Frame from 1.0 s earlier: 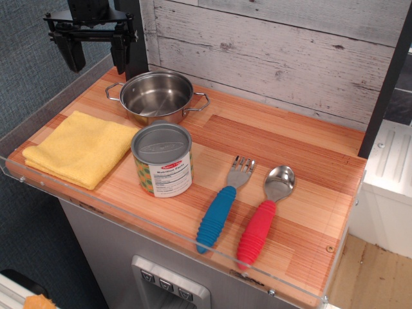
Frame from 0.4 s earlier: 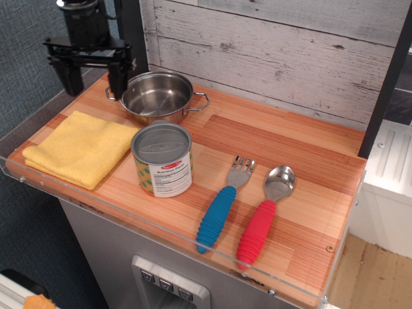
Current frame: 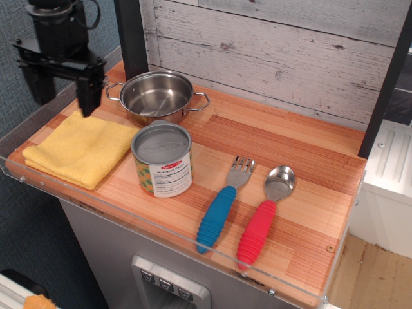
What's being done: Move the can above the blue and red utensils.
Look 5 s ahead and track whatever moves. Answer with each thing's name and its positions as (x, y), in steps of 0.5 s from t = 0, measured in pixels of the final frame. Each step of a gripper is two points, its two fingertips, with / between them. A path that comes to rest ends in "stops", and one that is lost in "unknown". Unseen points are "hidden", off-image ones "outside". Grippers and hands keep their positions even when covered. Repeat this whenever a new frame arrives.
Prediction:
toy can with gray lid: (163, 160) (163, 160) (163, 160) (165, 158) (178, 150) (186, 136) (197, 127) (217, 122) (238, 117) (256, 111) (277, 112)
black robot gripper: (44, 104)/(88, 116) (70, 127)/(103, 156) (100, 145)/(124, 178) (120, 148)/(140, 182) (134, 142)/(155, 173) (145, 133)/(166, 161) (158, 126)/(180, 153) (179, 122)/(200, 149) (199, 118)/(220, 144) (218, 115)/(240, 140) (238, 111)/(260, 136)

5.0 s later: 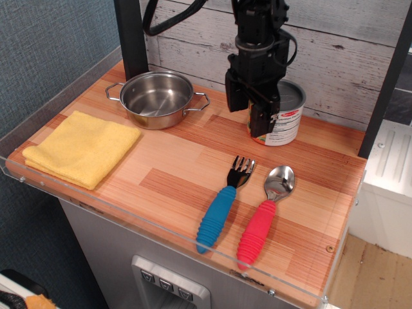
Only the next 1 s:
black robot gripper: (238, 111)/(260, 136) (245, 111)/(267, 135) (210, 104)/(238, 126)

